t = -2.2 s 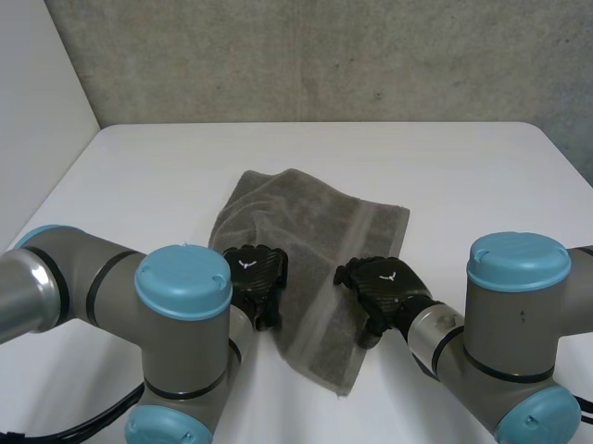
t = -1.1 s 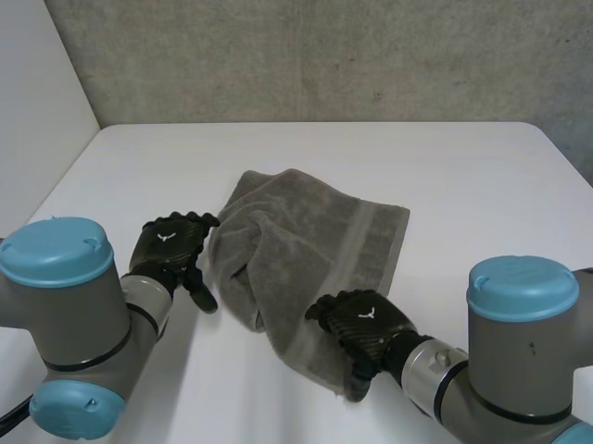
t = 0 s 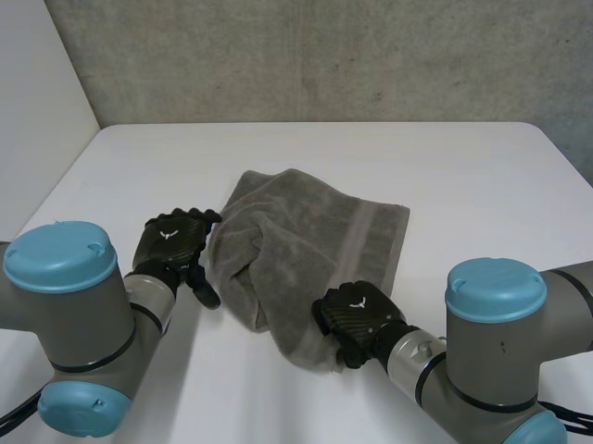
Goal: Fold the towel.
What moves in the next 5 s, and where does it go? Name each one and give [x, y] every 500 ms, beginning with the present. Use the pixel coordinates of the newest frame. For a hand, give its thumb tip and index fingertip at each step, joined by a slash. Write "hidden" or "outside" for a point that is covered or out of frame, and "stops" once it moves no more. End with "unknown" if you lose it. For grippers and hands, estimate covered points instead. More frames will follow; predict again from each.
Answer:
grey towel: [309, 261] [308, 245] [316, 241] [325, 240] [335, 239] [340, 257] [343, 271] [344, 270] [348, 272] stops
left hand: [214, 304]/[221, 220] [225, 314]/[234, 230] [223, 279]/[233, 211] [217, 233]/[229, 185] [211, 188]/[224, 159] [213, 268]/[230, 211] [213, 328]/[232, 254] [203, 285]/[219, 234] [198, 301]/[221, 245] [204, 342]/[229, 269] [212, 325]/[231, 266]
right hand: [351, 364]/[323, 331] [418, 281]/[392, 242] [442, 246]/[417, 208] [455, 224]/[432, 187] [468, 201]/[447, 166] [461, 220]/[438, 183] [454, 236]/[431, 198] [457, 231]/[434, 192] [472, 222]/[449, 185] [473, 231]/[450, 193] [473, 233]/[449, 195]

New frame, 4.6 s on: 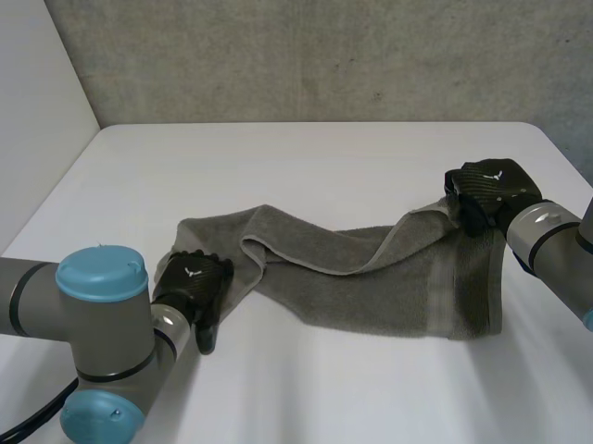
grey towel: [347, 275] [347, 275] [347, 275] [347, 275] [347, 275] [347, 275] [347, 275] [355, 266] stops
left hand: [206, 351]/[231, 274] [213, 319]/[231, 265] [205, 299]/[224, 250] [200, 291]/[220, 241] [201, 325]/[223, 257] [198, 315]/[223, 260] [197, 293]/[222, 244] [191, 286]/[219, 229] [191, 283]/[218, 228] [193, 280]/[218, 230] [195, 277]/[218, 232]
right hand: [473, 233]/[449, 195] [473, 233]/[449, 195] [474, 232]/[451, 194] [475, 231]/[452, 194] [474, 233]/[451, 195] [471, 235]/[449, 197] [473, 233]/[450, 196] [483, 211]/[460, 175] [484, 210]/[461, 173] [481, 216]/[458, 179] [479, 222]/[456, 184]

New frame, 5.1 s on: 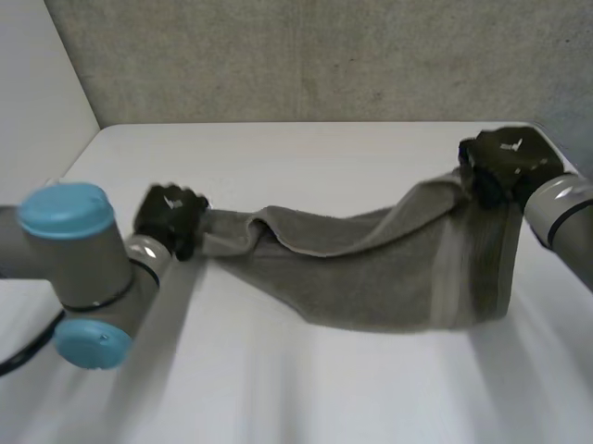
grey towel: [362, 259] [338, 218] [329, 153] [321, 196] [317, 222] [315, 222] [320, 224] [336, 231] [343, 244] [349, 257] [350, 260]
left hand: [184, 257]/[205, 210] [120, 165]/[132, 130] [158, 54]/[165, 28] [158, 196]/[172, 157] [157, 276]/[175, 229] [150, 263]/[166, 217] [119, 244]/[134, 199] [98, 226]/[114, 177] [139, 231]/[155, 174] [180, 235]/[195, 170] [186, 247]/[201, 176]
right hand: [487, 203]/[464, 167] [549, 166]/[515, 132] [517, 14]/[494, 0] [483, 184]/[457, 157] [460, 291]/[430, 251] [458, 288]/[427, 240] [503, 256]/[472, 207] [554, 233]/[523, 183] [525, 243]/[499, 188] [497, 253]/[476, 192] [500, 270]/[478, 212]

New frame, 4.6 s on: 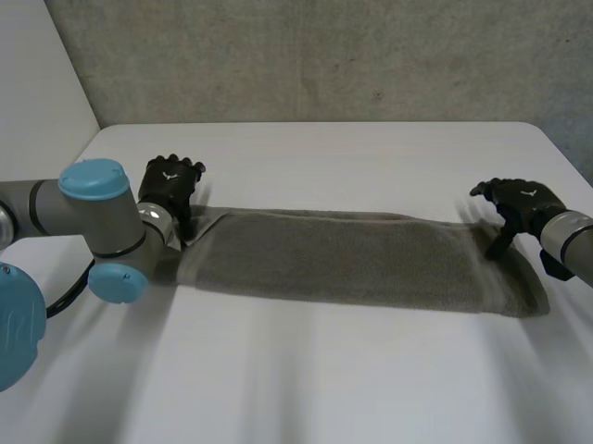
grey towel: [350, 260] [350, 260] [350, 260] [350, 260] [350, 260] [350, 260] [360, 260] [375, 260] [374, 260] [346, 262] [342, 262]
left hand: [188, 236]/[203, 169] [185, 250]/[201, 178] [182, 264]/[199, 187] [180, 274]/[197, 194] [179, 273]/[197, 192] [180, 274]/[197, 193] [178, 269]/[195, 186] [175, 260]/[192, 174] [182, 250]/[199, 161] [205, 237]/[222, 146] [273, 266]/[299, 179]
right hand: [491, 255]/[472, 193] [502, 273]/[479, 217] [512, 292]/[487, 241] [521, 306]/[493, 260] outside [532, 310]/[504, 271] [516, 275]/[490, 235] [491, 216]/[466, 175] [441, 197]/[410, 148] [355, 240]/[309, 172] [430, 277]/[387, 223]

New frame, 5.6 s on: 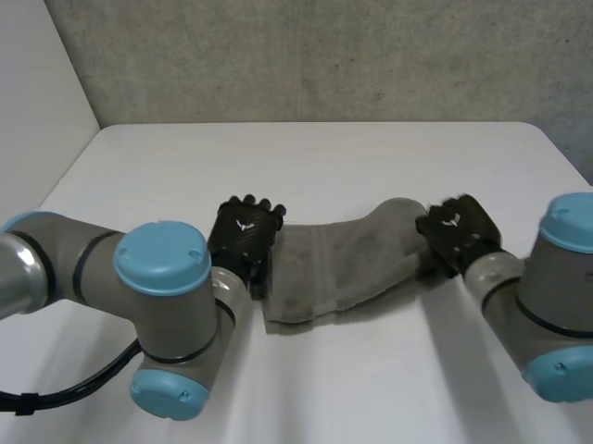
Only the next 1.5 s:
grey towel: [347, 265] [323, 269] [313, 271] [313, 271]
left hand: [258, 295]/[284, 212] [221, 257]/[227, 170] [253, 250]/[271, 160] [274, 273]/[292, 187]
right hand: [447, 274]/[420, 232] [356, 292]/[303, 239] [368, 273]/[334, 195] [384, 250]/[357, 171]

